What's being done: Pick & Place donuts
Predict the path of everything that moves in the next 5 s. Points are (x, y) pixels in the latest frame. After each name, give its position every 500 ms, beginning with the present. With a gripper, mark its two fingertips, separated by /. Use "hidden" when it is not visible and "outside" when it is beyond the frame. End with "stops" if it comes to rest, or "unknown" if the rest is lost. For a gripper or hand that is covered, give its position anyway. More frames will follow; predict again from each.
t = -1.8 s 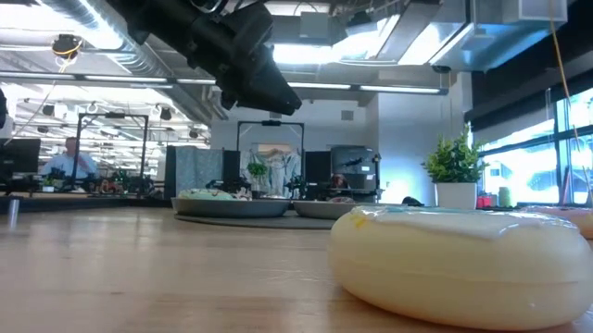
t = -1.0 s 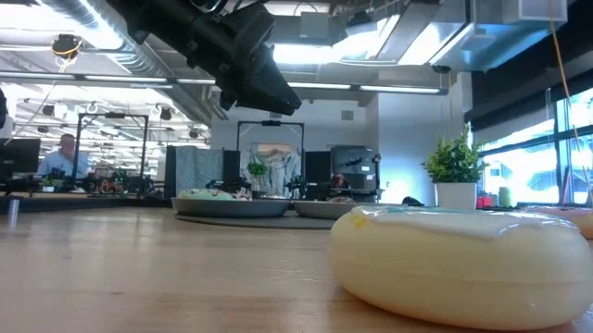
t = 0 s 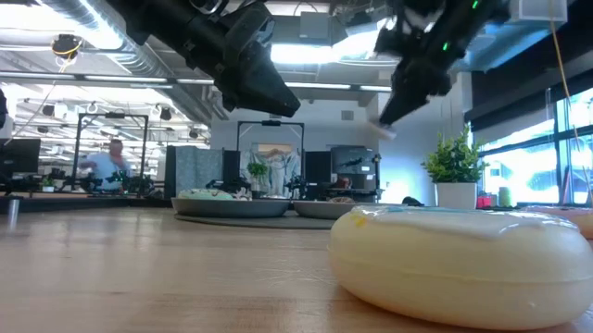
small purple-iced donut: (381, 130) (374, 162) (366, 194) (365, 201) (365, 201) (365, 201) (365, 201) (365, 201) (365, 201) (365, 201) hidden
robot's left gripper: (294, 113)/(298, 108) (293, 115)/(297, 110) (293, 115)/(297, 110) (293, 115)/(297, 110) (293, 115)/(297, 110) (293, 115)/(297, 110) (293, 114)/(298, 108) (318, 39)/(320, 26) (370, 87)/(371, 75) (417, 160)/(421, 150) (412, 230)/(418, 227)
robot's right gripper: (381, 125)/(380, 125) (365, 168)/(366, 167) (368, 199)/(368, 198) (368, 202)/(368, 201) (370, 203)/(369, 200) (372, 195)/(371, 192) (387, 158)/(385, 161) (439, 129)/(432, 133) (436, 130)/(429, 131) (430, 132)/(425, 132) (430, 132)/(425, 132)

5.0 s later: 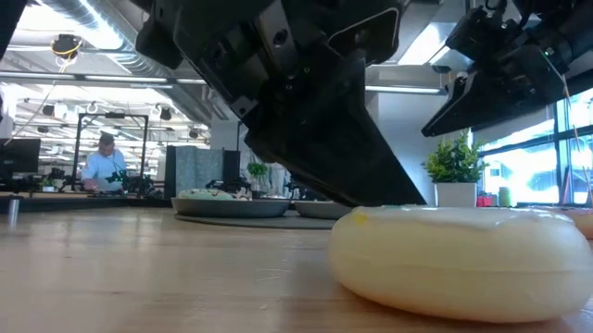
white-iced donut: (461, 264) (437, 250) (314, 101) (280, 162) (262, 187) (260, 193) stops
robot's left gripper: (412, 230)/(418, 227) (406, 189)/(407, 189) (312, 91)/(312, 91) (271, 159)/(271, 159) (252, 178)/(252, 178) (252, 189)/(253, 189) (253, 194)/(254, 194) (251, 193)/(252, 193) (251, 194)/(255, 193) (265, 164)/(271, 159) (262, 153)/(268, 147)
robot's right gripper: (430, 132)/(425, 132) (431, 133)/(426, 133) (432, 135)/(426, 134) (428, 135)/(424, 134) (428, 135)/(424, 134) (428, 135)/(424, 134) (428, 135)/(424, 133) (428, 135)/(424, 134) (428, 135)/(424, 134) (436, 104)/(431, 106) (538, 129)/(531, 133)

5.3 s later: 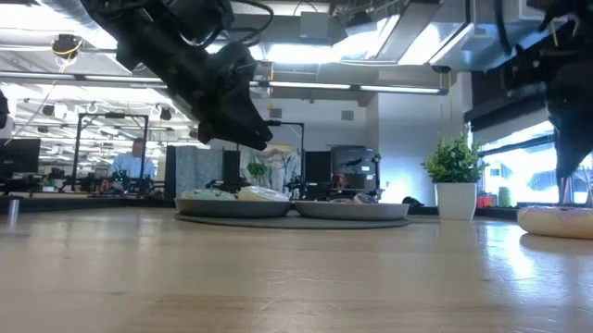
pink donut with chocolate drizzle: (566, 223) (566, 223) (566, 223) (572, 223) (494, 194) (417, 166) (366, 147) (356, 142) (347, 138) (342, 141) (309, 149)
robot's left gripper: (266, 147)/(270, 140) (265, 145)/(270, 139) (265, 145)/(270, 139) (265, 145)/(270, 139) (285, 134)/(289, 125) (307, 112)/(313, 109) (319, 123)/(329, 121) (323, 121)/(333, 118) (328, 124)/(332, 123) (332, 125)/(333, 125) (290, 132)/(290, 132)
robot's right gripper: (566, 172)/(565, 173) (572, 199)/(582, 200) (575, 209)/(586, 209) (583, 210)/(587, 210) (496, 155)/(496, 155) (403, 127)/(403, 127) (373, 130)/(373, 130) (360, 123)/(360, 122) (358, 122)/(358, 122) (357, 126)/(359, 125) (412, 83)/(412, 83)

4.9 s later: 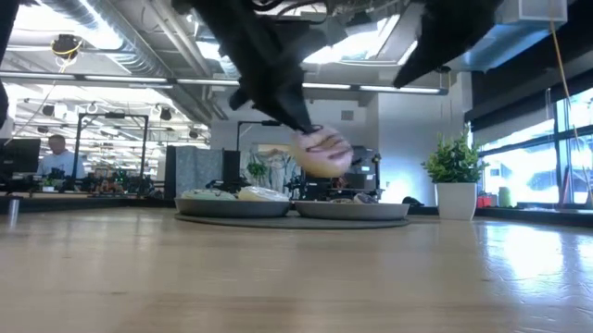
white-iced donut: (263, 197) (263, 197) (263, 198) (257, 198) (257, 199) (252, 198) (251, 198) (251, 198) (251, 199) (259, 199) (270, 200)
pink donut with chocolate drizzle: (322, 152) (257, 140) (241, 181) (233, 183) (236, 180) (227, 181) (225, 182) (225, 182) (225, 182) (234, 183) (245, 183)
green-iced donut: (208, 197) (208, 197) (208, 197) (207, 197) (207, 197) (203, 197) (202, 197) (202, 197) (202, 197) (213, 197) (227, 198)
robot's left gripper: (309, 133)/(310, 132) (243, 122)/(244, 122) (230, 169)/(230, 169) (220, 176)/(221, 175) (223, 172)/(225, 171) (212, 174)/(214, 174) (207, 175)/(215, 173) (207, 163)/(216, 160) (158, 173)/(168, 174) (155, 193)/(165, 196) (171, 203)/(181, 204)
robot's right gripper: (395, 87)/(395, 87) (438, 113)/(439, 110) (440, 124)/(443, 120) (439, 122)/(442, 119) (441, 124)/(443, 121) stops

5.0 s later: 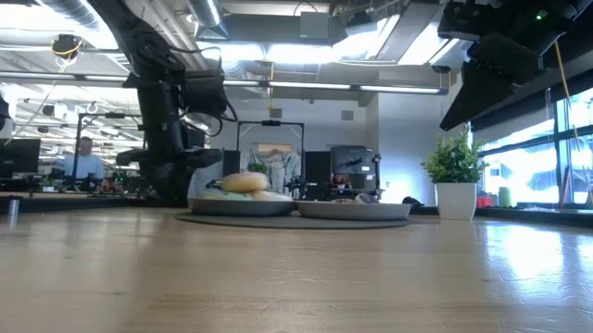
robot's left gripper: (171, 203)/(181, 204) (178, 181)/(187, 181) (227, 112)/(229, 106) (185, 77)/(178, 64) (178, 67)/(170, 54) (162, 69)/(156, 58) (156, 73)/(152, 64) (156, 78)/(152, 69) stops
robot's right gripper: (445, 127)/(446, 124) (449, 131)/(449, 126) (484, 131)/(467, 141) (508, 109)/(486, 124) (517, 66)/(491, 86) (522, 49)/(494, 68) (511, 71)/(489, 87) (505, 50)/(484, 67) stops

